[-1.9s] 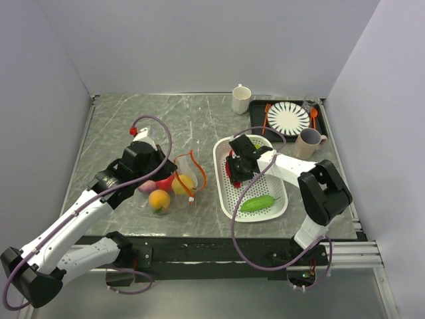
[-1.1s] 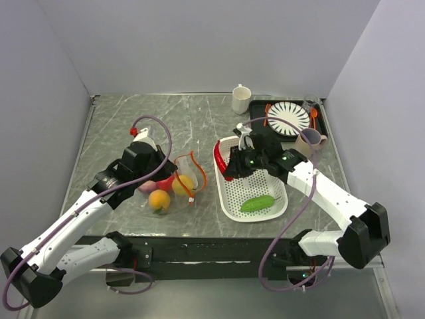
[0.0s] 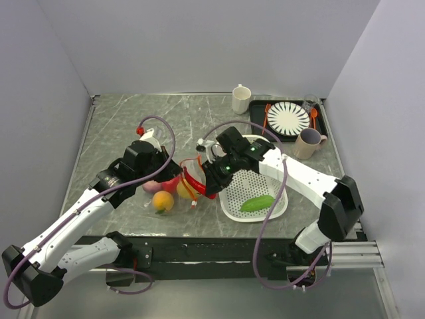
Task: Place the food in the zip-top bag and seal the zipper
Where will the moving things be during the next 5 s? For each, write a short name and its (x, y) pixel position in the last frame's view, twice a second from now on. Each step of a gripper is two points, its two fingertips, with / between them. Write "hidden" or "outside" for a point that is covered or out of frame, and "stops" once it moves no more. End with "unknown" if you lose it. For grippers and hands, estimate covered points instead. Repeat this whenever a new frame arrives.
red chili pepper: (197, 185) (188, 171) (172, 177) (164, 180) (162, 180) (162, 180) (161, 180) (161, 180) (159, 180) stops
red pomegranate: hidden (237, 158) hidden (237, 158) (238, 158) (238, 158) (237, 158) (235, 160) (217, 164) (197, 169) (182, 169)
yellow lemon: (187, 189) (186, 186) (187, 189) (186, 188) (184, 189) (183, 190) stops
robot's right gripper: (206, 194)/(209, 191) (192, 180)/(196, 178) (181, 180)/(192, 174) (220, 158)/(239, 155) (231, 158)/(251, 160) (229, 157)/(248, 158) (232, 159)/(245, 160) (231, 162)/(244, 163) (212, 169)/(224, 167) (192, 182)/(204, 179) (175, 170)/(189, 166)

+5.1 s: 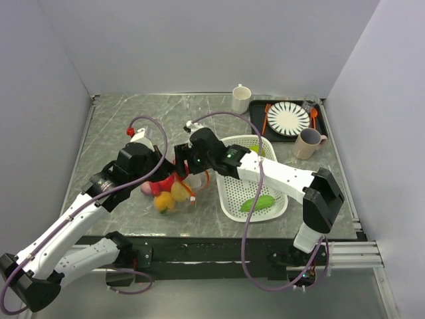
green pear: (254, 152) hidden hidden (253, 155) (254, 156) (254, 158) (251, 162) (239, 165) stops
robot's right gripper: (174, 171)/(190, 166) (198, 160)/(218, 157) (241, 154)/(262, 158) (244, 148)/(264, 155) (246, 148)/(264, 156) (247, 153)/(264, 160) (243, 159)/(260, 163) (234, 165)/(254, 166) (231, 159)/(250, 163) (233, 159)/(248, 162) (235, 159)/(250, 162)

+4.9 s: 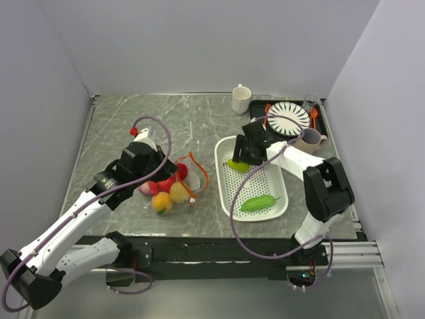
green pear: (238, 165) (240, 155) (220, 168) (195, 176) (182, 176) (171, 183) (165, 187) stops
robot's right gripper: (235, 160)/(249, 163) (239, 150)/(252, 153) (218, 164)/(231, 165) (192, 173)/(204, 172) (177, 173)/(189, 173) (176, 169)/(192, 170) (233, 162)/(255, 166) (248, 188)/(271, 193) (249, 193)/(270, 203) (246, 196)/(267, 204) (240, 185)/(260, 190)

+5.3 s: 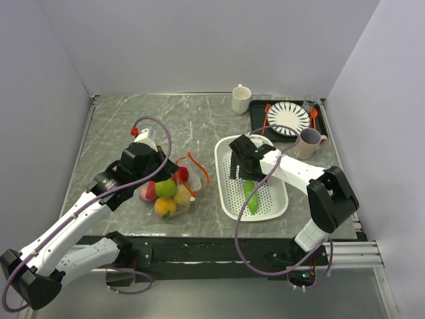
green cucumber: (251, 197) (251, 197) (250, 198) (233, 186) (208, 170) (191, 179) (190, 185) (189, 187) (186, 183) (182, 183) (180, 183)
orange with green leaf: (165, 207) (163, 207) (163, 207) (163, 207) (163, 207) (162, 208) (157, 206) (156, 204) (159, 204) (164, 205) (164, 205)
robot's right gripper: (237, 178)/(258, 180) (240, 192)/(260, 193) (244, 195)/(254, 195) (226, 175)/(235, 176) (200, 166)/(208, 167) (183, 177)/(192, 176) (182, 186)/(191, 185) (176, 187)/(186, 184) (175, 178)/(185, 176) (173, 172)/(184, 171) (180, 170)/(198, 167)

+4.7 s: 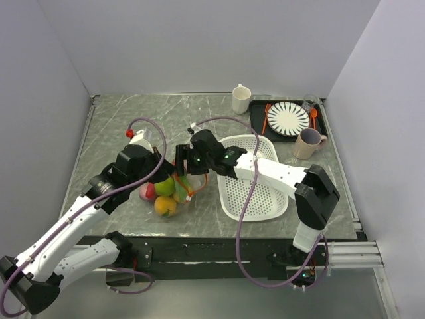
clear zip-top bag with orange zipper: (171, 186) (171, 186) (171, 185) (172, 180) (160, 170) (165, 176) (170, 180) (172, 180) (172, 179) stops
red chili pepper: (151, 186) (150, 186) (151, 186) (155, 185) (142, 174) (149, 174) (154, 173) stops
red pomegranate: hidden (179, 173) (179, 173) (180, 167) (163, 152) (178, 160) (186, 165) stops
green pear: (165, 186) (163, 186) (162, 186) (161, 184) (147, 173) (158, 172) (162, 176) (163, 177) (164, 177) stops
green cucumber: (181, 185) (179, 183) (178, 182) (175, 179) (160, 169) (168, 168) (177, 173) (179, 173) (179, 173) (181, 173) (184, 173)
orange with green leaf: (165, 205) (163, 205) (163, 205) (169, 203) (155, 194) (161, 198) (162, 199) (164, 199) (165, 198) (166, 197) (168, 196)
yellow lemon: (179, 194) (178, 195) (179, 194) (184, 189) (171, 180) (176, 185) (181, 190) (182, 189) (182, 188) stops
red apple: hidden hidden hidden hidden (161, 163) hidden hidden (171, 173) stops
pink onion: (147, 191) (147, 192) (147, 192) (157, 191) (144, 180) (151, 181) (154, 183) hidden hidden (154, 183) (155, 183)
robot's left gripper: (176, 168)/(176, 168) (172, 166)/(172, 166) (171, 166)/(171, 166) (168, 166)/(168, 166) (154, 149)/(155, 149) (163, 155)/(164, 155) (150, 155)/(167, 148) (162, 191)/(169, 183) (171, 201)/(173, 194) (174, 203)/(176, 196) (179, 202)/(180, 196)
robot's right gripper: (171, 173)/(187, 172) (189, 163)/(206, 162) (199, 182)/(210, 181) (194, 179)/(194, 179) (173, 161)/(173, 161) (176, 172)/(176, 172) (188, 180)/(188, 180) (191, 179)/(191, 179) (194, 179)/(194, 179) stops

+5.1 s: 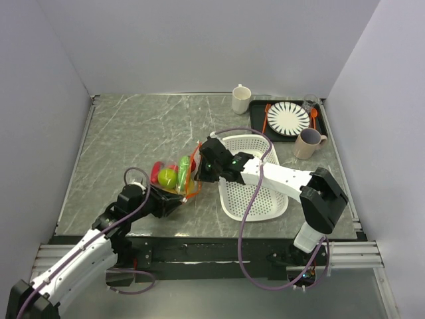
green pear: (167, 178) (170, 177) (169, 167) stops
green cucumber: (184, 173) (190, 175) (196, 171) hidden hidden hidden hidden (195, 169) stops
orange with green leaf: (168, 195) (171, 194) (165, 182) (166, 182) (166, 182) (167, 182) (167, 182) (167, 182) (167, 182) hidden (167, 182)
yellow lemon: (185, 185) (186, 184) (179, 179) stops
pink onion: (155, 183) (153, 181) (153, 172) (154, 171) (154, 171) (154, 171) (154, 171) (154, 171) (154, 171) hidden hidden
robot's left gripper: (181, 202)/(182, 196) (183, 197)/(183, 197) (178, 185)/(178, 185) (178, 184)/(178, 184) (178, 184)/(178, 184) (179, 184)/(179, 184) (179, 183)/(179, 183) (179, 183)/(179, 183) (179, 183)/(179, 183) (179, 185)/(180, 182) (180, 187)/(181, 184)
robot's right gripper: (196, 178)/(196, 178) (198, 180)/(198, 180) (202, 164)/(213, 167) (184, 183)/(194, 186) (180, 185)/(188, 188) (181, 187)/(186, 189) (183, 181)/(188, 184) (183, 180)/(188, 183) stops

